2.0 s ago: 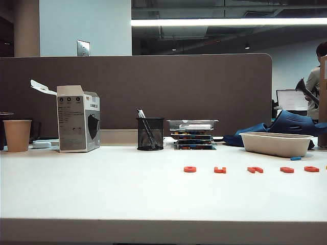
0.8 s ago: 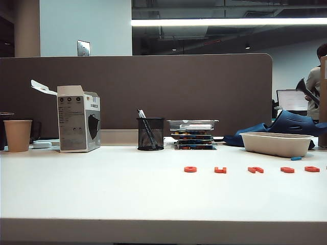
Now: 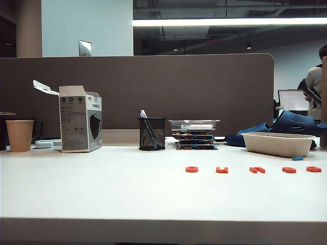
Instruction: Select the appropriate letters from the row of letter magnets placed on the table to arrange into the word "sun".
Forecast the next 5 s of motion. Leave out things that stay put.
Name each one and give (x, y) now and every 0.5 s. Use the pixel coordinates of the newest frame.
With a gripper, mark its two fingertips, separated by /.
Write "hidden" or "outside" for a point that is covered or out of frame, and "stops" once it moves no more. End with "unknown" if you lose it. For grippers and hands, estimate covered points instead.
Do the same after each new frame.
robot's right gripper: outside outside outside outside outside outside (270, 104)/(284, 107) (277, 156)/(295, 156) (276, 163)/(292, 163) (279, 170)/(296, 170) (282, 170)/(295, 170)

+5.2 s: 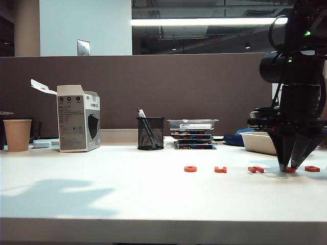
red letter s magnet: (289, 169) (287, 172) (278, 170) (238, 156) (207, 166) (201, 184) (196, 185) stops
robot's right gripper: (284, 170)/(293, 170) (287, 172)/(296, 171) (278, 168)/(288, 170) (233, 156)/(243, 156) (198, 182)/(209, 182) (196, 184)/(208, 185) (189, 184)/(211, 185) (183, 179)/(211, 181) (183, 133)/(206, 132) (204, 158)/(226, 157) (204, 168)/(227, 168)

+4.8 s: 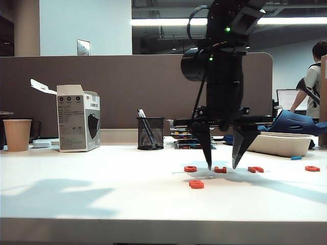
red letter u magnet: (220, 170) (219, 170) (219, 170) (218, 170) (219, 166) (223, 155) (239, 114) (256, 117) (248, 163) (233, 184) (224, 184)
robot's right gripper: (210, 167)/(233, 167) (203, 168)/(225, 169) (206, 169)/(225, 169) (213, 169)/(222, 170) (213, 169)/(223, 169) (215, 155)/(224, 156) (232, 117)/(243, 117) (250, 118)/(262, 119) (241, 163)/(253, 164) (227, 182)/(239, 184) (218, 184)/(230, 186)

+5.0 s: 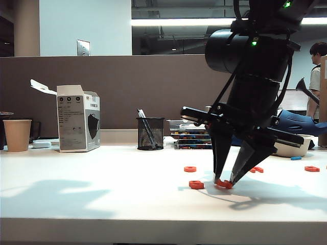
red letter n magnet: (255, 169) (255, 169) (255, 169) (255, 169) (255, 169) (255, 169) (255, 169) (253, 169) (256, 158) (265, 128) (285, 151)
robot's right gripper: (218, 184)/(230, 186) (225, 186)/(241, 188) (220, 184)/(246, 188) (206, 153)/(230, 157) (245, 138)/(267, 137) (248, 163)/(268, 161) (244, 169)/(264, 168) (250, 170)/(258, 169) (250, 169)/(259, 169) (257, 127)/(266, 127) (291, 144)/(303, 146)

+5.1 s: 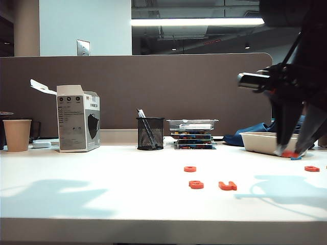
red letter n magnet: (289, 154) (265, 179) (260, 185) stops
robot's right gripper: (284, 150)/(297, 152) (259, 183)/(271, 185) (255, 184)/(267, 186) (254, 185)/(273, 188) (249, 182)/(277, 187) (232, 157)/(258, 162) (228, 97)/(246, 99) (296, 48)/(296, 48) outside outside outside

